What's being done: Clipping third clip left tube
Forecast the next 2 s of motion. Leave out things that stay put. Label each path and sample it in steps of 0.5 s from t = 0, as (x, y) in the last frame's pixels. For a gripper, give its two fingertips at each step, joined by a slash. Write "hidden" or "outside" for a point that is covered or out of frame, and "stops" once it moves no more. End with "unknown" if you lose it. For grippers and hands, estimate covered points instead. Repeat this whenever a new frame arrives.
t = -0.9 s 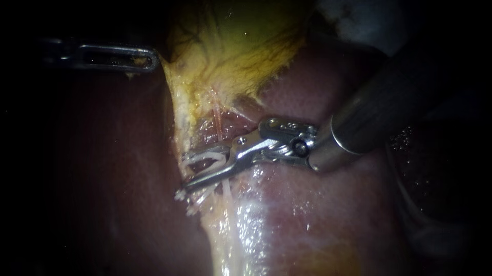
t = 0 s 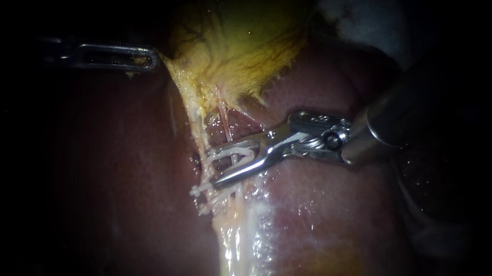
white surgical clip: (232, 163) (239, 168) (220, 164) (206, 161) (192, 157)
right gripper: (209, 152)/(214, 186) (216, 160)/(223, 192) (195, 156)/(201, 183) (182, 156)/(186, 176) (168, 156)/(171, 168)

